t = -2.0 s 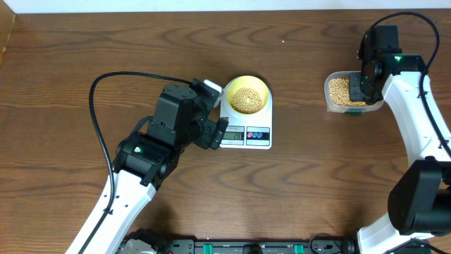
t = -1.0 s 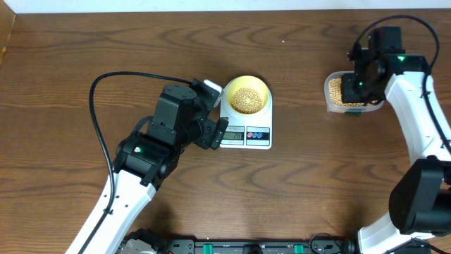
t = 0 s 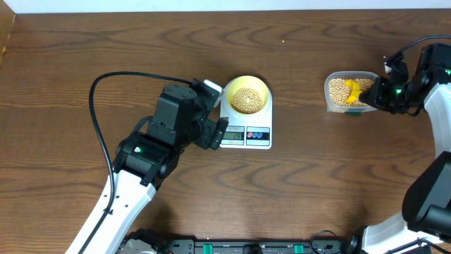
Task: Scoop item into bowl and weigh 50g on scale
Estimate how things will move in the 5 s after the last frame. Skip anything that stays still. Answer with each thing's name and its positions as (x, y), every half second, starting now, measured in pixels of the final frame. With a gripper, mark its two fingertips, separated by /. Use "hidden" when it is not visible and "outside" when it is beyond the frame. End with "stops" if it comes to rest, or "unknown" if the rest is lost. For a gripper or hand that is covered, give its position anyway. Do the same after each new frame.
yellow plastic scoop: (354, 91) (356, 88) (358, 84) (355, 78) (345, 68) (321, 64) (294, 64) (275, 67) (262, 69) stops
robot's right gripper: (361, 97)/(361, 97) (367, 95)/(367, 95) (373, 92)/(373, 92) (371, 86)/(371, 86) (365, 80)/(365, 80) (342, 73)/(342, 73) (313, 72)/(313, 72) (294, 73)/(294, 73) (284, 76)/(284, 76) (285, 76)/(285, 76) (281, 78)/(281, 78)

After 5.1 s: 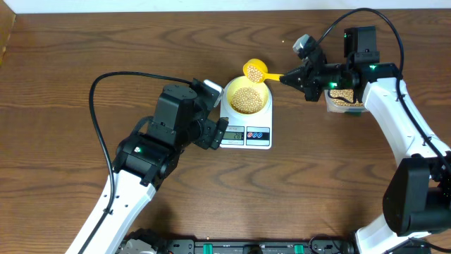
yellow plastic scoop: (259, 72) (259, 72) (258, 70) (262, 64) (290, 38) (342, 40) (357, 69) hidden hidden (345, 92) (347, 90)
robot's right gripper: (281, 79)/(281, 79) (282, 79)/(282, 79) (282, 77)/(282, 77) (282, 72)/(282, 72) (302, 46)/(302, 46) (356, 50)/(356, 50) (363, 82)/(363, 82) (364, 96)/(364, 96) (357, 100)/(357, 100) (347, 99)/(347, 99) (356, 96)/(356, 96)

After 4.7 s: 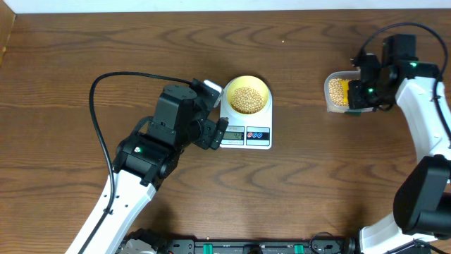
yellow plastic scoop: (345, 92) (348, 89) (351, 86) (348, 75) (325, 69) (299, 64) (275, 61) (264, 66) (258, 69) stops
robot's right gripper: (351, 98)/(351, 98) (360, 95)/(360, 95) (367, 94)/(367, 94) (363, 85)/(363, 85) (352, 74)/(352, 74) (320, 69)/(320, 69) (294, 70)/(294, 70) (284, 74)/(284, 74) (280, 78)/(280, 78) stops

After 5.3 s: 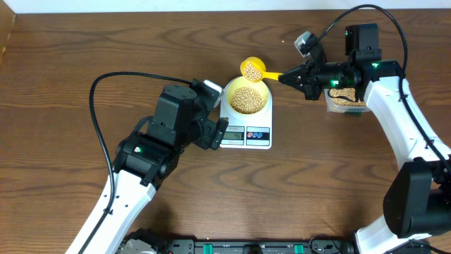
yellow plastic scoop: (257, 71) (258, 70) (259, 69) (259, 68) (261, 70) (271, 87) (270, 84) (270, 81) (271, 78) (276, 68) (305, 58)
robot's right gripper: (280, 78)/(280, 78) (281, 78)/(281, 78) (282, 77)/(282, 77) (282, 75)/(282, 75) (282, 75)/(282, 75) (282, 75)/(282, 75) (282, 71)/(282, 71) (284, 67)/(284, 67) (284, 65)/(284, 65) (292, 51)/(292, 51) (330, 43)/(330, 43)

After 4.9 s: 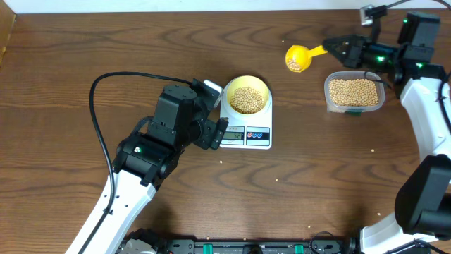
yellow plastic scoop: (302, 57) (331, 64) (359, 76) (380, 88) (375, 88) (362, 85) (313, 71) (271, 61) (262, 68) (257, 76) (253, 81)
robot's right gripper: (326, 43)/(326, 43) (354, 54)/(354, 54) (386, 68)/(386, 68) (398, 73)/(398, 73) (380, 67)/(380, 67) (372, 61)/(372, 61) (318, 40)/(318, 40) (273, 53)/(273, 53) (264, 60)/(264, 60) (263, 66)/(263, 66) (255, 72)/(255, 72)

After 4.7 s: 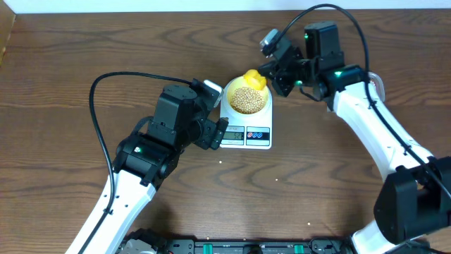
yellow plastic scoop: (256, 79) (252, 83) (248, 87) (247, 90) (247, 93) (248, 94) (249, 86) (261, 73) (285, 57) (318, 57) (348, 71)
robot's right gripper: (258, 71)/(258, 71) (254, 73)/(254, 73) (250, 81)/(250, 81) (250, 89)/(250, 89) (255, 91)/(255, 91) (261, 86)/(261, 86) (268, 80)/(268, 80) (271, 68)/(271, 68) (309, 48)/(309, 48) (340, 50)/(340, 50) (371, 60)/(371, 60)

